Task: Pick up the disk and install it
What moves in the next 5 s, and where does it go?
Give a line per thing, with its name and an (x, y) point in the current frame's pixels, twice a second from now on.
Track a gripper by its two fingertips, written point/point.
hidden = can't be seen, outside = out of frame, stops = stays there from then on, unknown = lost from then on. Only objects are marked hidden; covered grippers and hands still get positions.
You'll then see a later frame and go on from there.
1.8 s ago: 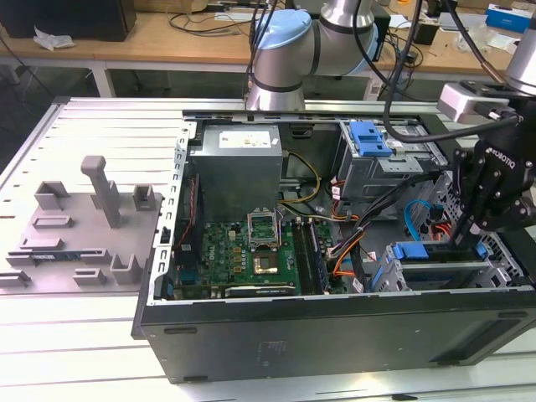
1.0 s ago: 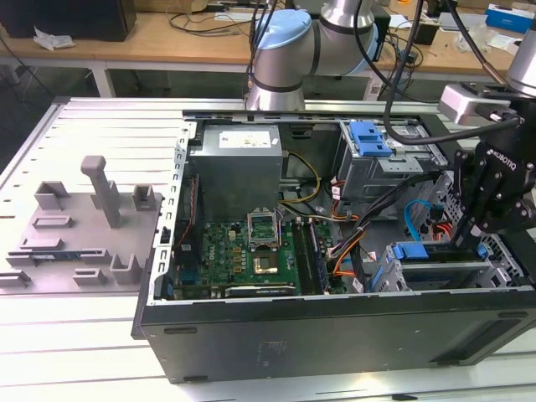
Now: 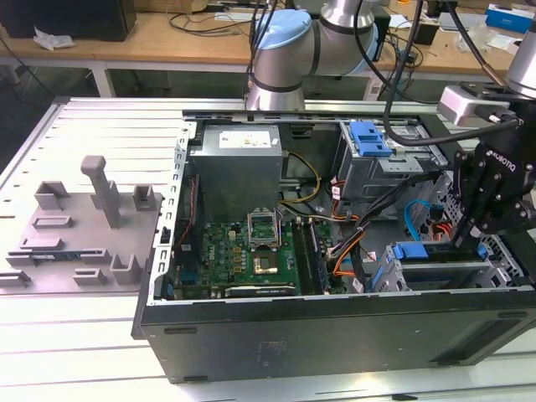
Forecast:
gripper: (465, 239)/(468, 243) (464, 236)/(470, 244) (477, 216)/(488, 227) (487, 202)/(499, 213) (489, 204)/(496, 210) (485, 198)/(491, 203) (474, 188)/(480, 193) (461, 189)/(468, 195) (456, 187)/(469, 198) (449, 191)/(462, 202) (444, 193)/(456, 204)

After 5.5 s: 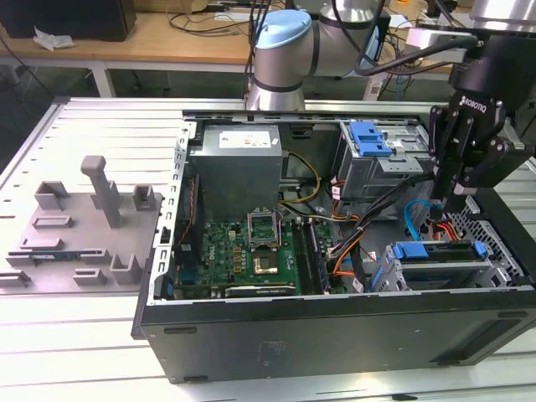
gripper: (442, 197)/(454, 208) (442, 197)/(454, 209) (440, 199)/(451, 210) (440, 199)/(451, 211) (441, 202)/(452, 214) (439, 204)/(450, 216) (439, 205)/(449, 216) (441, 208)/(446, 213) stops

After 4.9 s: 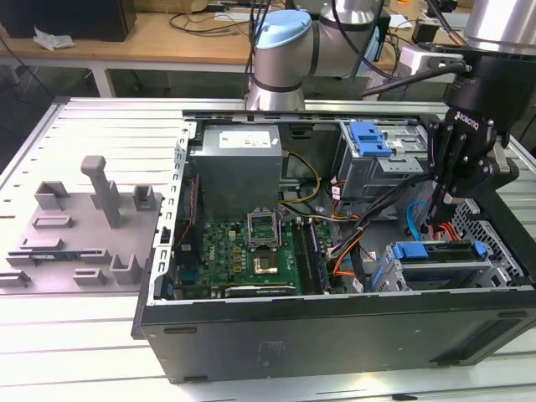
gripper: (442, 212)/(444, 215) (444, 215)/(446, 218) (449, 220)/(452, 223) (451, 221)/(454, 225) (452, 223)/(454, 227) (452, 225)/(455, 228) (453, 227)/(455, 230) (454, 229)/(456, 232) stops

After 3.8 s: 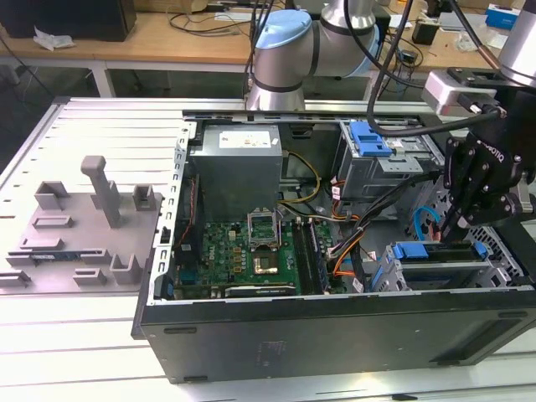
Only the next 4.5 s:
gripper: (454, 229)/(457, 233) (453, 230)/(455, 234) (453, 231)/(455, 235) (452, 232)/(454, 236) (451, 234)/(453, 238) (450, 235)/(453, 239) (450, 238)/(452, 241) (448, 236)/(453, 244) (456, 231)/(462, 239) (462, 228)/(468, 236)

